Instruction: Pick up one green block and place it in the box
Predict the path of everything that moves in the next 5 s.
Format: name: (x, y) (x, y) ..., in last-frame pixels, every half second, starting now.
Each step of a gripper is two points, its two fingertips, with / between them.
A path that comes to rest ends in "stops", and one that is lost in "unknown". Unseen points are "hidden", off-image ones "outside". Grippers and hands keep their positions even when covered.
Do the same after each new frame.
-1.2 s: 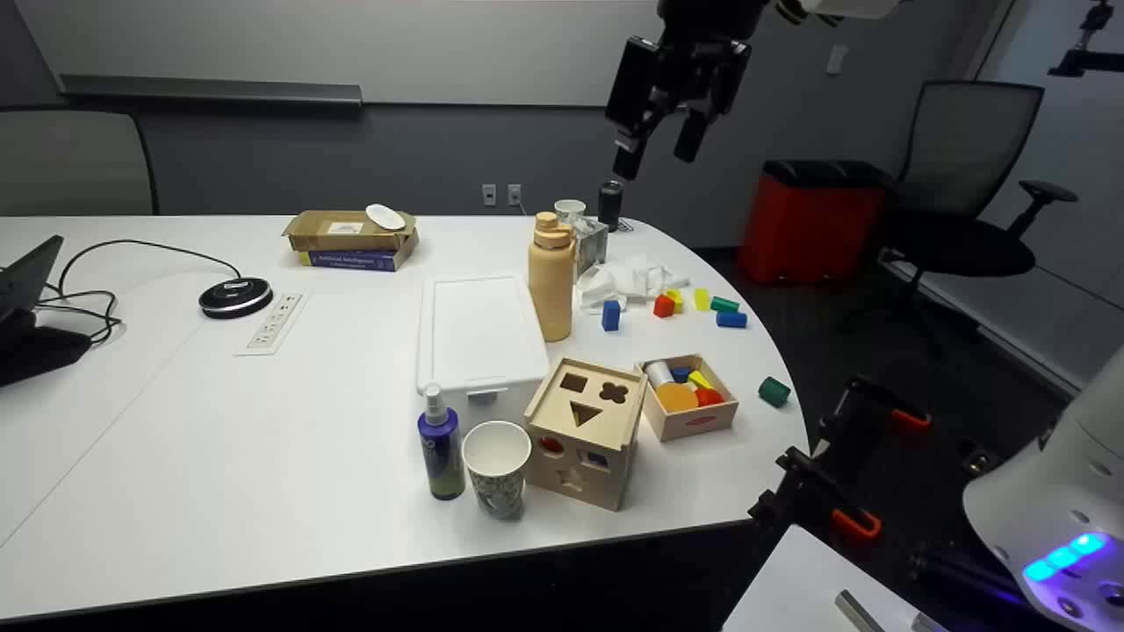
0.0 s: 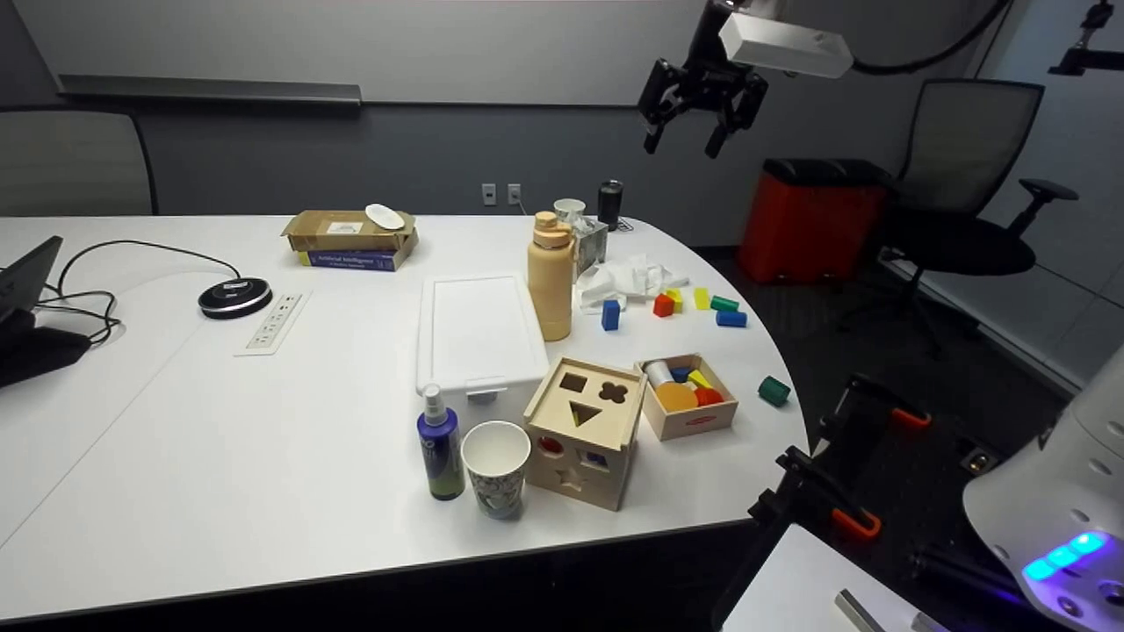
gripper: (706, 154)/(650, 150) (731, 208)/(681, 200) (759, 223)/(711, 227) (764, 241)/(723, 260) (757, 234)/(721, 256) (749, 249)/(718, 273) (746, 279)/(728, 305) (748, 290)/(738, 316) (727, 302)/(720, 328) (733, 309)/(728, 332) (731, 320)/(729, 330)

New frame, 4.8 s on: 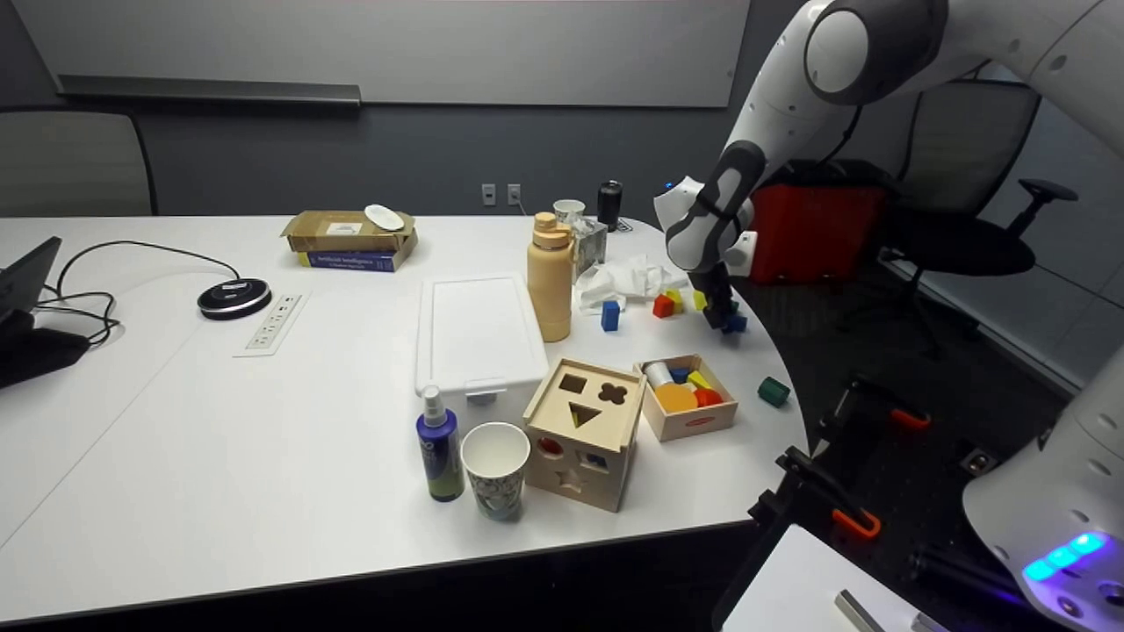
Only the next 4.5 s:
blue cylinder block: (732, 323) (727, 325) (718, 322) (724, 348) (723, 361) (712, 362) (697, 360) (690, 364) (687, 370) (685, 378)
gripper: (732, 318)/(729, 332) (727, 320)/(725, 330) (712, 319)/(713, 329) (715, 344)/(718, 355) (714, 364)/(719, 375) (701, 362)/(706, 373) (687, 358)/(692, 370) (680, 362)/(684, 374) (678, 368)/(682, 380) (675, 359)/(681, 384)

